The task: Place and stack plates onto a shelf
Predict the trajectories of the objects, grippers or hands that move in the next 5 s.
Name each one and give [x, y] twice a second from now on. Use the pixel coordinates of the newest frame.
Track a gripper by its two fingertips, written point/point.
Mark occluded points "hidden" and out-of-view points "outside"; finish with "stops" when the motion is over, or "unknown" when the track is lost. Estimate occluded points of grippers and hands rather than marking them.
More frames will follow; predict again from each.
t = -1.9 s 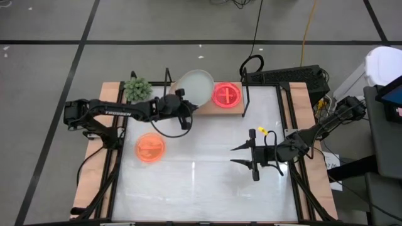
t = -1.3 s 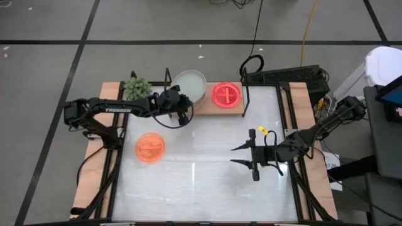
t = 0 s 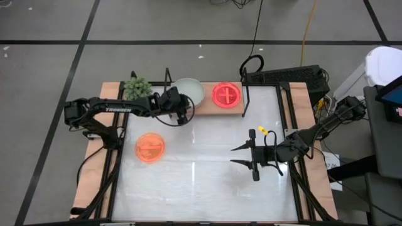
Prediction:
orange plastic plate: [150, 148] [150, 148] [150, 148] [150, 148] [150, 148] [150, 148] [150, 146] [157, 152] [173, 161] [186, 175] [192, 179]
robot's left gripper: [189, 103]/[190, 107] [191, 114]/[192, 119] [182, 142]/[182, 147] [167, 162]/[167, 168] [155, 157]/[157, 167] [151, 157]/[152, 163] [151, 158]/[151, 160] [155, 162]/[155, 163] [165, 173]/[164, 173] [172, 187]/[172, 188] [178, 188]/[178, 188]
robot's right gripper: [230, 159]/[230, 151] [230, 160]/[230, 151] [231, 160]/[230, 151] [231, 161]/[230, 153] [224, 170]/[223, 162] [224, 172]/[223, 163] [224, 172]/[223, 164] [224, 172]/[223, 164] [224, 178]/[222, 170] [221, 182]/[218, 174] [214, 185]/[211, 177]

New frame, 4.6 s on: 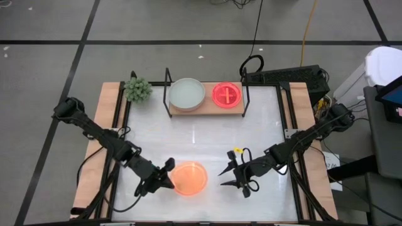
orange plastic plate: [188, 178] [193, 180] [196, 180] [196, 180] [200, 174] [206, 166] [211, 149] [215, 126] [220, 103] [224, 96] [227, 95]
robot's left gripper: [174, 188]/[173, 188] [179, 188]/[179, 188] [180, 188]/[180, 188] [187, 183]/[185, 186] [196, 171]/[192, 181] [194, 156]/[194, 167] [184, 154]/[186, 163] [180, 162]/[181, 171] stops
robot's right gripper: [220, 183]/[218, 176] [213, 184]/[210, 177] [213, 185]/[211, 183] [212, 185]/[212, 185] [211, 184]/[211, 184] [212, 179]/[212, 179] [213, 167]/[213, 167] [211, 137]/[211, 137] [214, 112]/[214, 112] [222, 103]/[222, 103] [223, 100]/[223, 100]

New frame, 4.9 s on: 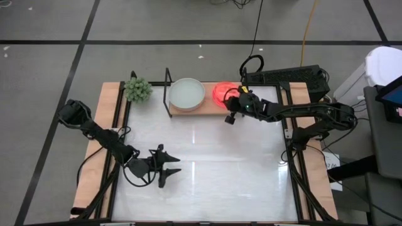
robot's left gripper: [180, 161]/[181, 170] [180, 161]/[181, 170] [180, 161]/[181, 170] [180, 161]/[181, 170] [181, 161]/[181, 171] [183, 165]/[183, 166] [178, 157]/[178, 157] [168, 148]/[168, 148] [166, 146]/[166, 146] [166, 143]/[166, 143] [165, 141]/[165, 141]
robot's right gripper: [222, 100]/[222, 100] [223, 101]/[223, 101] [223, 101]/[223, 101] [223, 102]/[224, 100] [222, 112]/[223, 109] [226, 136]/[226, 135] [234, 149]/[234, 149] [242, 151]/[242, 151] [244, 148]/[244, 148] [246, 150]/[246, 150] [248, 149]/[248, 149]

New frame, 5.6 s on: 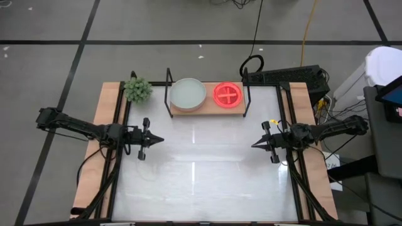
robot's left gripper: [164, 140]/[164, 141] [161, 140]/[161, 140] [159, 139]/[159, 139] [158, 139]/[158, 139] stops
robot's right gripper: [251, 148]/[251, 148] [251, 144]/[251, 144] [252, 143]/[252, 143] [252, 144]/[252, 144] [252, 143]/[252, 143] [251, 139]/[251, 139] stops

